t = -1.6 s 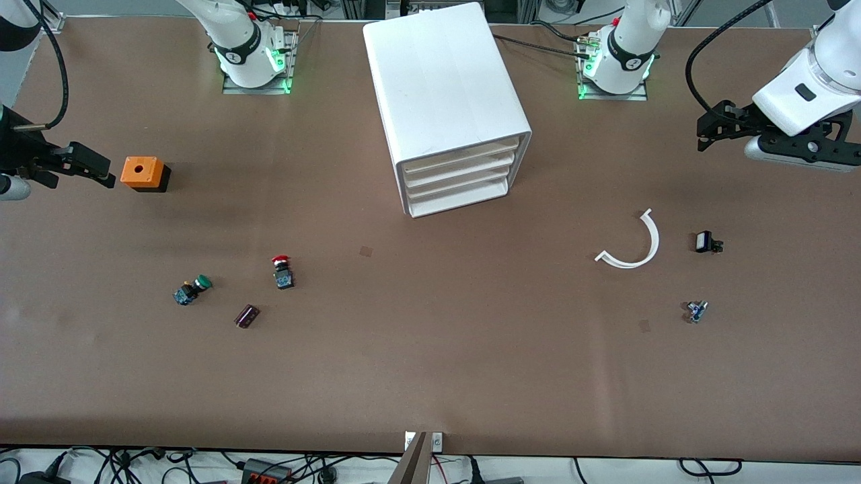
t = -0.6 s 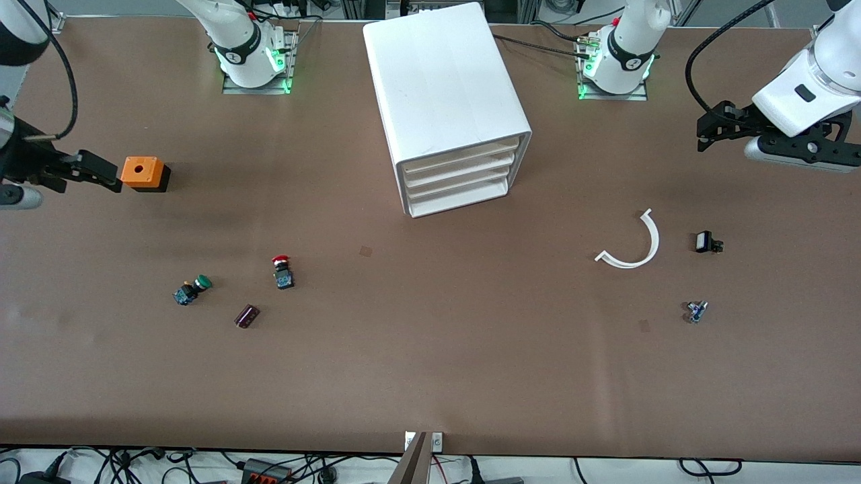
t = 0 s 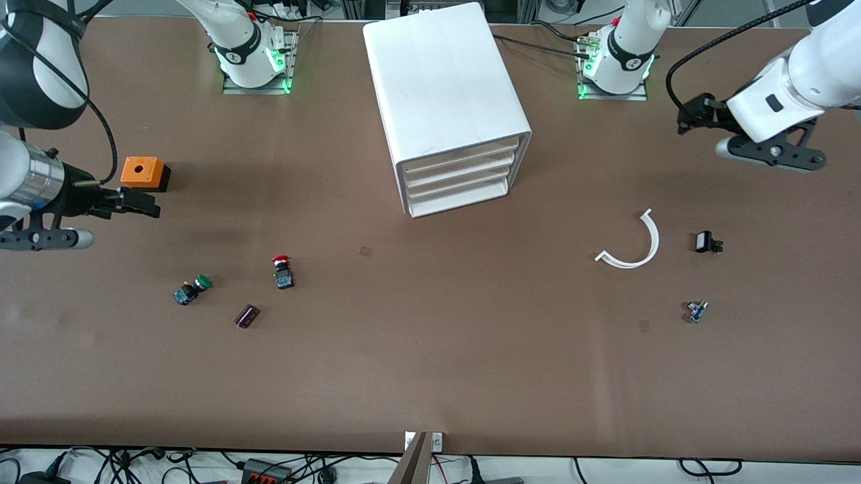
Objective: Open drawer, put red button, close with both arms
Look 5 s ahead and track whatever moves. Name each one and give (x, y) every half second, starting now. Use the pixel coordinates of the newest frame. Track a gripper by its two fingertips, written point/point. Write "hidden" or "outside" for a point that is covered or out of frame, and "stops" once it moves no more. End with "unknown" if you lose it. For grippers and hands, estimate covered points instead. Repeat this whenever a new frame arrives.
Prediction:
white plastic drawer: (447, 100) (447, 100) (447, 100) (447, 100) (447, 100) (447, 100) (448, 110) (461, 152) (465, 171) stops
robot's left gripper: (679, 128)/(730, 138) (623, 104)/(662, 119) (556, 187)/(582, 201) (495, 185)/(517, 199) (480, 167)/(494, 181) (478, 161)/(485, 172) (479, 166)/(480, 168) (498, 204)/(500, 207) (521, 220)/(531, 236) (563, 213)/(586, 236) (637, 223)/(675, 246)
robot's right gripper: (112, 215)/(156, 213) (148, 230)/(191, 226) (206, 254)/(245, 247) (239, 273)/(276, 263) (249, 279)/(283, 265) (257, 281)/(290, 267) (260, 281)/(292, 267) (273, 278)/(287, 272) (280, 299)/(295, 292) (328, 270)/(344, 261) (388, 227)/(405, 218)

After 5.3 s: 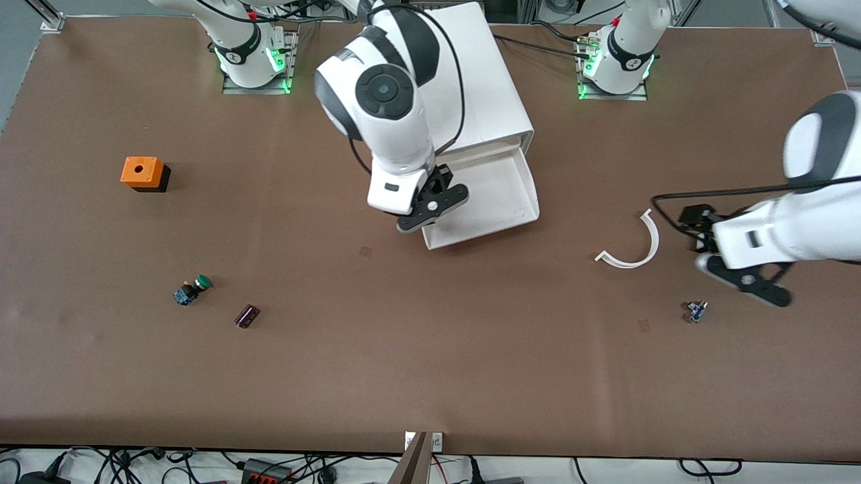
red push button: hidden hidden hidden hidden hidden (468, 198) (468, 198) (468, 198) (468, 198) (461, 178) hidden
white plastic drawer: (465, 172) (465, 172) (465, 172) (465, 172) (465, 172) (465, 172) (465, 172) (465, 172) (465, 171) (458, 150) (450, 120)
robot's left gripper: (683, 226)/(729, 249) (729, 213)/(785, 230) (730, 216)/(786, 227) (719, 210)/(774, 219) (713, 205)/(768, 211) (677, 212)/(729, 214) (577, 252)/(621, 247) (515, 260)/(554, 254) (484, 243)/(521, 240) (463, 223)/(498, 214) (446, 197)/(481, 188)
robot's right gripper: (412, 214)/(428, 205) (447, 206)/(462, 197) (456, 207)/(470, 198) (457, 206)/(476, 195) (421, 224)/(462, 210) (269, 263)/(316, 257) (173, 263)/(220, 261) (101, 245)/(152, 247) (35, 222)/(89, 225) (52, 199)/(106, 201) (67, 185)/(118, 187)

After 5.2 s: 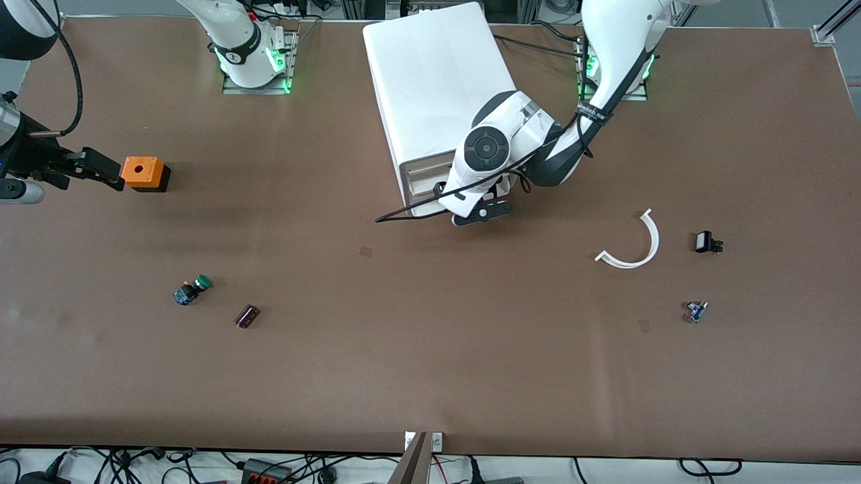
robot's left gripper: (447, 194)/(482, 185) (449, 184)/(485, 175) (483, 214)/(519, 201) (569, 237)/(613, 228) (640, 218)/(691, 218) (718, 153)/(772, 163) (701, 165)/(753, 179) (712, 169)/(765, 176) stops

